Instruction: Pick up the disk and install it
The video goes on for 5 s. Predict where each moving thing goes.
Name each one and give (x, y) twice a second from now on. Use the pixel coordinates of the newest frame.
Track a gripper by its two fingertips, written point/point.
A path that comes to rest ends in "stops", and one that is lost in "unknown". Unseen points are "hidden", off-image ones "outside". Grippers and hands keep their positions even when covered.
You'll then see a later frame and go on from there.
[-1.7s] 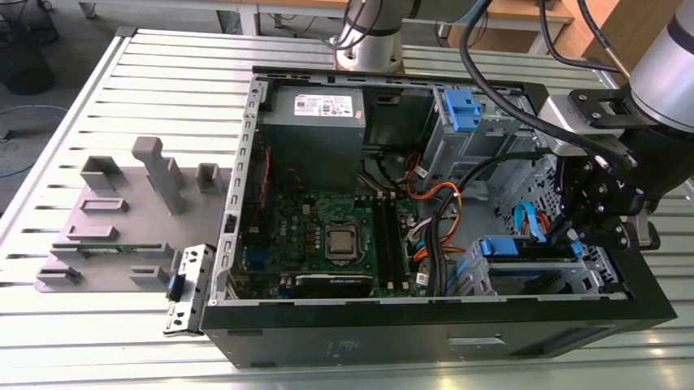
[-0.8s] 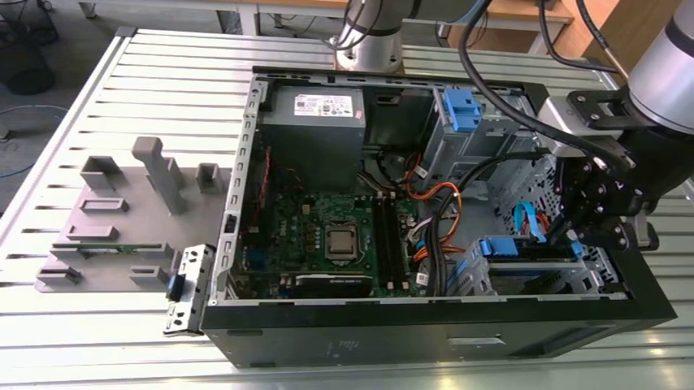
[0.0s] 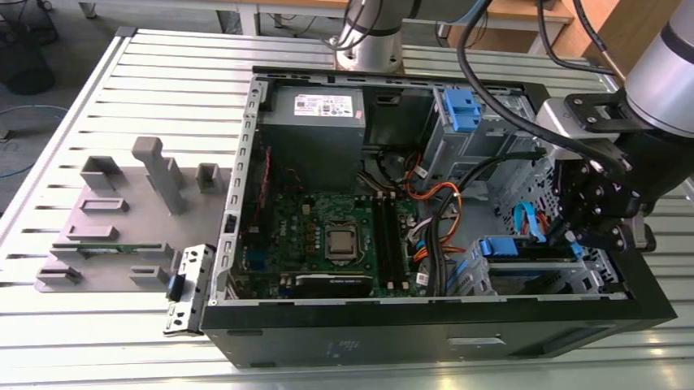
gripper: (559, 235)/(561, 240) (558, 236)/(560, 241) (557, 236)/(560, 242) (556, 234)/(561, 244) (559, 231)/(565, 241) (568, 222)/(574, 233) (573, 218)/(579, 229) (570, 218)/(576, 229) (561, 218)/(567, 230) stops

